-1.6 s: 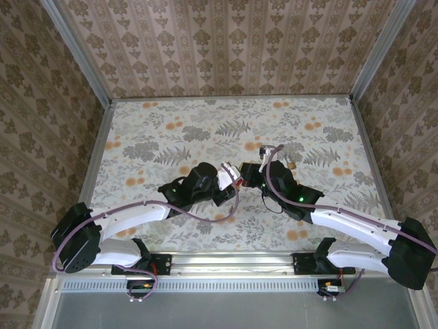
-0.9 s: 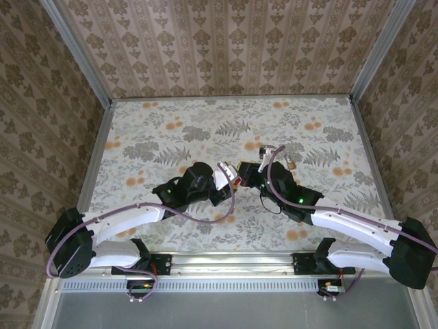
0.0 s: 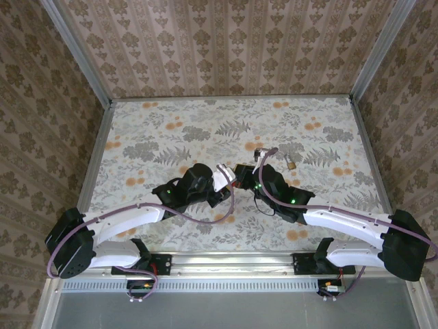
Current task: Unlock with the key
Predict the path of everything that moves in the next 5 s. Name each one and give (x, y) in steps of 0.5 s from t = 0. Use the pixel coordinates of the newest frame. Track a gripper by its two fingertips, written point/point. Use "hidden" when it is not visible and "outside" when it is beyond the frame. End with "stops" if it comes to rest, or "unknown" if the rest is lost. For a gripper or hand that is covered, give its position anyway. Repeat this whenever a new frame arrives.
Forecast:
red padlock: (231, 183) (231, 181) (231, 180) hidden hidden hidden hidden hidden hidden (231, 172) (240, 171)
robot's left gripper: (226, 178)/(231, 186) (228, 170)/(233, 177) (230, 173)/(235, 181) (229, 179)/(233, 187) (232, 180)/(236, 189) (235, 179)/(240, 187) (235, 177)/(240, 185) (231, 177)/(236, 185) (228, 174)/(234, 182) (231, 168)/(237, 175) (239, 170)/(245, 178)
robot's right gripper: (236, 168)/(236, 168) (240, 169)/(240, 169) (240, 171)/(240, 171) (240, 172)/(240, 172) (242, 173)/(242, 173) (246, 172)/(247, 172) (247, 171)/(247, 171) (242, 170)/(242, 170) (239, 169)/(239, 169) (236, 177)/(236, 177) (247, 179)/(247, 179)

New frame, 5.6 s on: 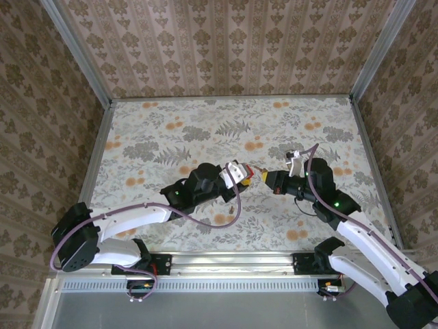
red padlock: (244, 173) hidden hidden hidden hidden hidden hidden hidden (242, 196) stops
small key on a ring: (258, 169) hidden hidden hidden hidden hidden hidden hidden (255, 197) (255, 199) (253, 195)
robot's left gripper: (243, 171)/(248, 179) (242, 183)/(246, 191) (244, 188)/(247, 197) (246, 193)/(247, 202) (245, 192)/(247, 201) (245, 191)/(247, 201) (245, 192)/(247, 201) (244, 194)/(245, 204) (245, 195)/(246, 205) (243, 197)/(244, 207) (243, 193)/(244, 203)
robot's right gripper: (263, 175)/(264, 175) (268, 185)/(268, 185) (265, 199)/(265, 199) (265, 200)/(265, 200) (265, 200)/(265, 200) (266, 200)/(266, 200) (265, 202)/(265, 202) (264, 203)/(264, 203) (262, 204)/(262, 204) (259, 207)/(259, 207) (254, 202)/(254, 202)

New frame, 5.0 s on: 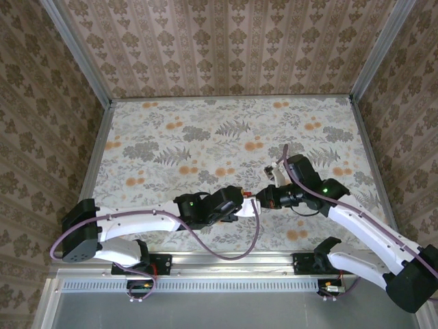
red padlock: (242, 193) (246, 188) (249, 185) (236, 174) (239, 167) (238, 167) (239, 169) stops
small key on a ring: (253, 195) (260, 191) (261, 187) (247, 178) (250, 173) (250, 172) (250, 174) stops
robot's left gripper: (243, 193)/(244, 203) (248, 187)/(249, 197) (242, 181)/(243, 190) (234, 170)/(233, 177) (237, 164)/(237, 169) (236, 164)/(236, 169) (237, 166)/(237, 171) stops
robot's right gripper: (254, 202)/(254, 202) (266, 180)/(273, 181) (267, 183)/(270, 183) (262, 165)/(267, 165) (255, 169)/(259, 168) (253, 170)/(259, 167) (249, 166)/(255, 164) (251, 172)/(257, 169) (250, 174)/(257, 171) (250, 171)/(258, 168) (252, 165)/(263, 165)

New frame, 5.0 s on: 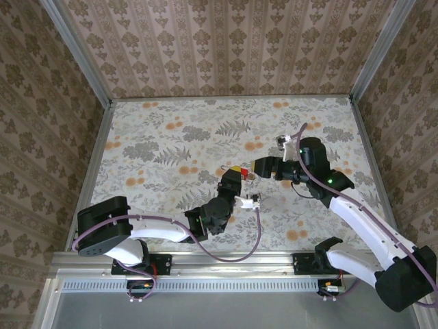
red padlock: (240, 171) (242, 174) (244, 172) (244, 171) (243, 171) (243, 170) (245, 166) (245, 170) (246, 174) (247, 177) (246, 178)
robot's left gripper: (238, 168)/(237, 174) (239, 170)/(239, 175) (242, 168)/(242, 173) (243, 168)/(243, 173) (242, 167)/(242, 172) (241, 168)/(241, 174) (233, 164)/(237, 176) (209, 154)/(220, 168) (226, 169)/(231, 183) (231, 171)/(233, 181) (234, 175)/(234, 177)
robot's right gripper: (252, 165)/(263, 165) (249, 170)/(255, 179) (249, 170)/(251, 180) (248, 173)/(249, 178) (247, 173)/(248, 177) (247, 173)/(249, 177) (253, 168)/(255, 172) (258, 169)/(259, 173) (256, 176)/(257, 179) (255, 179)/(256, 182) (254, 180)/(255, 183)

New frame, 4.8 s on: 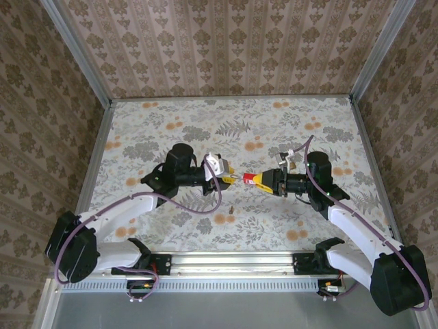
robot's left gripper: (233, 173)/(234, 180) (234, 176)/(234, 176) (231, 175)/(231, 175) (229, 175)/(229, 175) (223, 164)/(227, 177) (218, 155)/(232, 180) (237, 164)/(246, 187) (248, 166)/(251, 182) (253, 170)/(254, 178) (253, 170)/(253, 178) (249, 172)/(249, 180)
robot's right gripper: (254, 180)/(255, 183) (254, 181)/(255, 183) (255, 181)/(256, 184) (256, 182)/(257, 184) (257, 181)/(258, 184) (256, 181)/(258, 183) (257, 180)/(258, 183) (257, 179)/(258, 182) (257, 179)/(259, 182) (257, 178)/(259, 182) (272, 158)/(275, 167)

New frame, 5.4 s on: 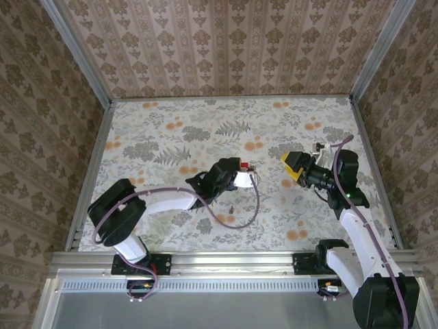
red padlock: (240, 166) (235, 169) (236, 174) stops
small key on a ring: (251, 168) hidden (248, 177) stops
robot's left gripper: (240, 162)/(241, 171) (241, 159)/(242, 168) (236, 171)/(237, 180) (237, 174)/(238, 183) (237, 172)/(239, 183) (235, 169)/(237, 183) (211, 152)/(227, 173) (162, 172)/(187, 177) (150, 183)/(175, 183) (152, 185)/(178, 184) (156, 183)/(181, 183)
robot's right gripper: (281, 157)/(285, 167) (281, 161)/(286, 170) (280, 163)/(285, 172) (280, 164)/(285, 172) (280, 164)/(285, 173) (282, 166)/(289, 175) (271, 173)/(276, 174) (236, 199)/(238, 198) (228, 206)/(234, 204) (230, 207)/(235, 206) (247, 176)/(258, 175)

